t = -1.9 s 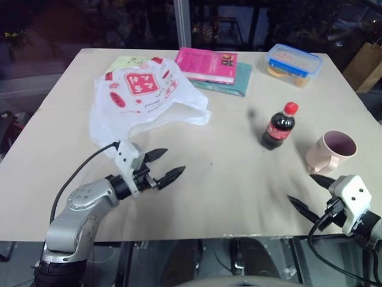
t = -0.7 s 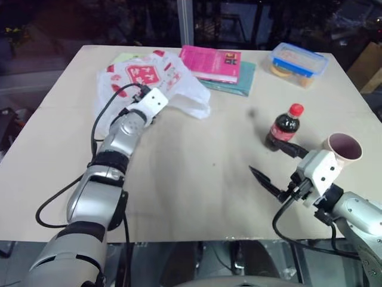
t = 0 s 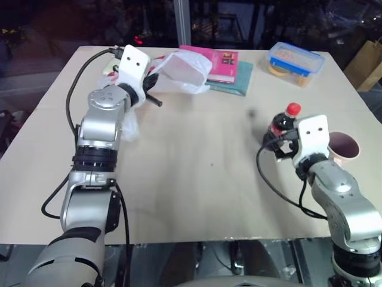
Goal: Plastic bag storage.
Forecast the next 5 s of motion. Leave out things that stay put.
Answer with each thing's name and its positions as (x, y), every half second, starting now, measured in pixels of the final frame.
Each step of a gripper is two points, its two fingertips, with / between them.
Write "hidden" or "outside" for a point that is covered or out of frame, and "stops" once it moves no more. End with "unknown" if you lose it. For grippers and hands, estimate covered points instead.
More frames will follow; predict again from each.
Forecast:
white plastic bag with red print: (152, 87) (164, 108) (166, 109) (172, 114) (171, 121) (174, 121) (170, 123) (169, 124) (178, 126) (184, 125) (183, 126)
cola bottle with red cap: (281, 128) (280, 127) (269, 121) (209, 99) (196, 105) (199, 126) hidden hidden hidden hidden hidden
pink mug: (334, 153) (334, 153) (333, 153) (328, 150) (328, 150) (324, 148) (321, 146) (322, 146) (326, 149) stops
left gripper: (156, 73)/(159, 75) (171, 83)/(174, 85) (174, 79)/(175, 81) (195, 72)/(196, 74) (190, 77)/(192, 79) (195, 72)/(195, 74) (193, 84)/(194, 87) (187, 88)/(188, 91) (192, 105)/(193, 107) (196, 105)/(196, 107) (198, 100)/(199, 102)
right gripper: (267, 130)/(292, 124) (270, 114)/(294, 111) (263, 99)/(282, 100) (200, 71)/(224, 70) (190, 82)/(209, 80) (192, 105)/(209, 105) (178, 98)/(193, 90) (186, 106)/(206, 96) (261, 127)/(290, 112) (306, 158)/(337, 151) (317, 160)/(332, 157)

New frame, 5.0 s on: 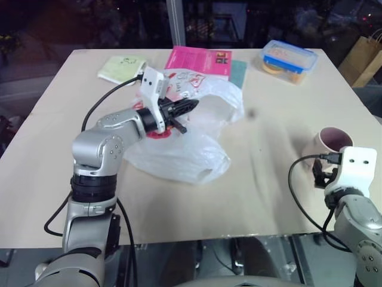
white plastic bag with red print: (183, 126) (181, 126) (171, 126) (170, 128) (169, 130) (169, 130) (171, 128) (171, 125) (173, 122) (178, 122) (183, 122)
pink mug: (328, 149) (308, 135) (198, 111) hidden hidden hidden hidden hidden hidden hidden hidden
left gripper: (198, 100)/(199, 102) (196, 99)/(197, 102) (190, 87)/(190, 89) (186, 89)/(186, 91) (183, 91)/(183, 94) (180, 129)/(178, 144) (186, 175)/(186, 202) (200, 160)/(202, 178) (210, 151)/(212, 158) (207, 143)/(212, 157) (209, 144)/(215, 174)
right gripper: (317, 160)/(332, 157) (310, 149)/(315, 148) (208, 124)/(212, 120) (210, 115)/(221, 102) (213, 106)/(230, 84) (224, 96)/(233, 86) (231, 91)/(234, 88) (234, 97)/(237, 94) (237, 97)/(240, 94) (242, 80)/(246, 77) (245, 71)/(248, 68)

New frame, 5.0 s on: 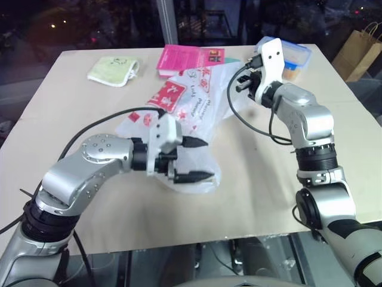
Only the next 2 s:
white plastic bag with red print: (183, 122) (185, 121) (184, 114) (194, 47) (226, 53)
left gripper: (209, 144)/(215, 174) (208, 150)/(204, 179) (220, 115)/(218, 121) (118, 1)/(119, 4) (137, 0)/(140, 1)
right gripper: (245, 71)/(248, 68) (240, 80)/(244, 78) (242, 84)/(246, 81) (273, 0)/(277, 0) (314, 2)/(318, 0)

